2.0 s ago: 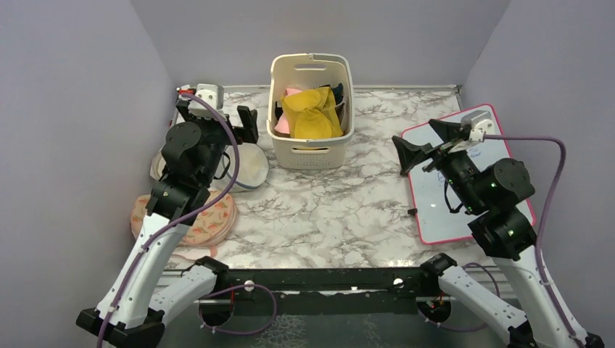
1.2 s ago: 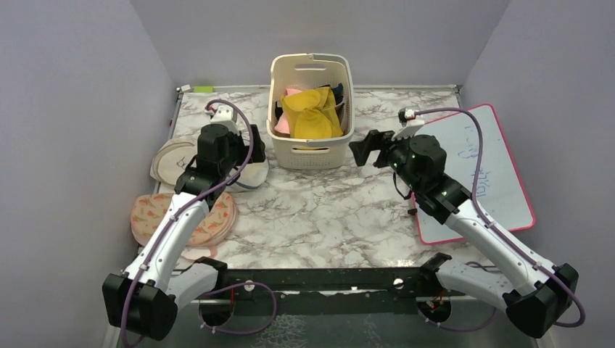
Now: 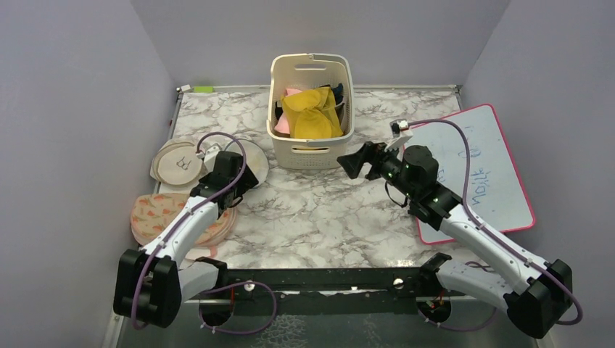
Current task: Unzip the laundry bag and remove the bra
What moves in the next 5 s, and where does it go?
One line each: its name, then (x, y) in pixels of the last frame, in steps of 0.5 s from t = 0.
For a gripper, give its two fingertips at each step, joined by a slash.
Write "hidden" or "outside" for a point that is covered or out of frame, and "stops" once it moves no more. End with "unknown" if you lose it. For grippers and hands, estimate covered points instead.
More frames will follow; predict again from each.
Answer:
white mesh laundry bag: (240, 165) (240, 165) (247, 169) (263, 176) (297, 183) (303, 179) (306, 182) (312, 183) (318, 180) stops
robot's left gripper: (229, 193)/(251, 178) (237, 188)/(246, 183) (245, 186)/(248, 184) (268, 189)/(269, 188) (291, 191)/(293, 190) (303, 181)/(304, 180) (304, 183)/(305, 183) (303, 189)/(304, 188) (290, 184)/(308, 191) (307, 189)/(319, 209) (321, 197)/(328, 220)
robot's right gripper: (339, 157)/(361, 153) (334, 160)/(356, 155) (322, 172)/(341, 162) (309, 194)/(322, 183) (315, 187)/(329, 186) (317, 190)/(329, 189) (320, 194)/(332, 194) (325, 192)/(326, 192) (330, 184)/(331, 184) stops

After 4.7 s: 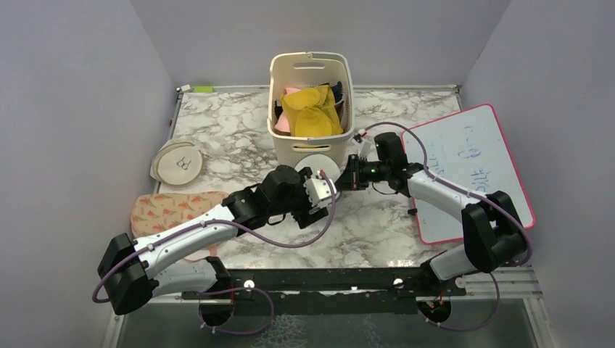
robot's left gripper: (314, 190)/(323, 214) (319, 203)/(323, 216) (324, 206)/(325, 209) (326, 203)/(327, 205) (325, 194)/(327, 197) (329, 197)/(330, 199) stops
robot's right gripper: (331, 189)/(332, 189) (331, 188)/(331, 188) (334, 192)/(336, 192) (345, 182)/(361, 176) (341, 197)/(344, 190) (334, 199)/(335, 196) (338, 195)/(342, 191) (335, 197)/(337, 194) (333, 200)/(335, 197) (332, 196)/(334, 195) (337, 194)/(338, 194)

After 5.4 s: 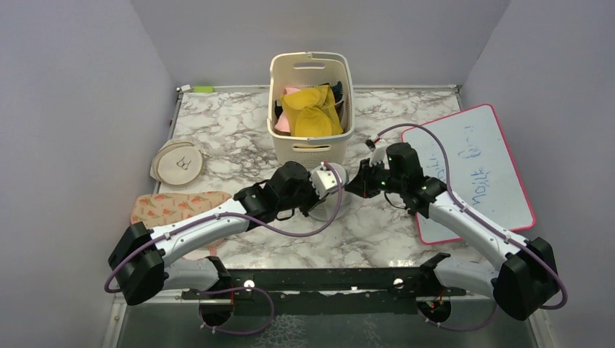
white mesh laundry bag: (325, 192) (323, 193) (324, 194) (325, 195) (325, 196) (324, 197) (326, 198) (328, 199) (329, 206) stops
robot's left gripper: (325, 197)/(326, 200) (319, 196)/(323, 206) (333, 189)/(342, 200) (335, 190)/(337, 192) (325, 192)/(327, 194) (322, 197)/(325, 202) (333, 189)/(341, 200) (339, 190)/(340, 192) (330, 187)/(332, 189) (323, 187)/(324, 189) (327, 190)/(333, 198)

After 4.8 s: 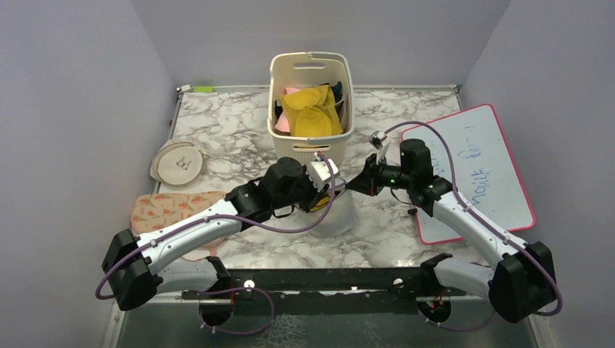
robot's left gripper: (325, 189)/(328, 194) (335, 185)/(342, 196) (341, 187)/(343, 191) (336, 186)/(337, 188) (330, 187)/(332, 190) (335, 183)/(343, 197) (343, 185)/(347, 191) (337, 186)/(338, 188) (330, 187)/(331, 189) (327, 185)/(334, 198) (340, 182)/(344, 187)

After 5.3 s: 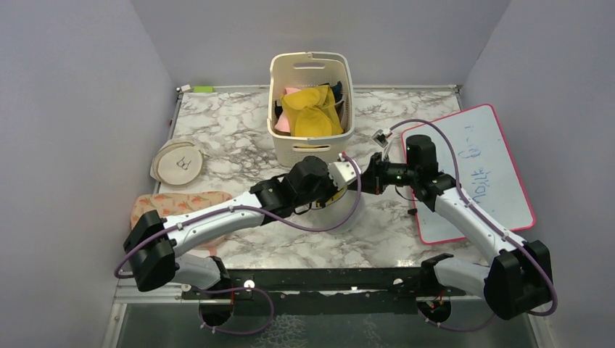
white mesh laundry bag: (337, 201) (336, 205) (336, 204) (338, 203) (340, 202) (339, 203) (334, 205) (328, 208) (326, 209) stops
robot's left gripper: (338, 184)/(340, 186) (331, 186)/(333, 188) (332, 185)/(338, 196) (339, 179)/(350, 197) (342, 181)/(353, 198) (342, 185)/(346, 190) (334, 188)/(335, 190) (326, 195)/(327, 197) (327, 199)/(328, 201) (321, 202)/(323, 204) (321, 204)/(322, 206)

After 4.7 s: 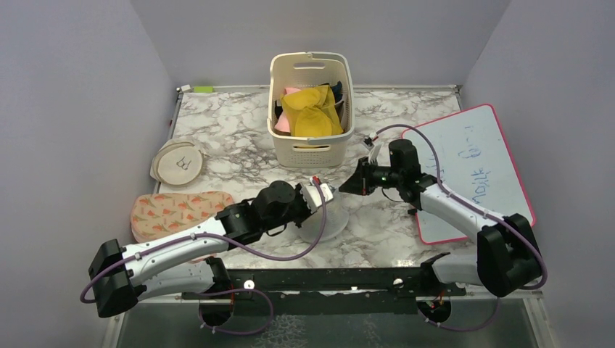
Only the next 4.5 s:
robot's left gripper: (320, 203)/(321, 205) (326, 200)/(327, 202) (331, 198)/(334, 202) (333, 191)/(343, 205) (324, 178)/(341, 201) (305, 164)/(328, 184) (287, 188)/(313, 199) (293, 192)/(316, 193) (304, 189)/(310, 189) (306, 179)/(308, 180)
robot's right gripper: (341, 187)/(341, 187) (343, 182)/(343, 181) (345, 180)/(349, 178) (347, 179)/(353, 175) (346, 180)/(355, 175) (344, 182)/(355, 173) (322, 200)/(330, 186) stops

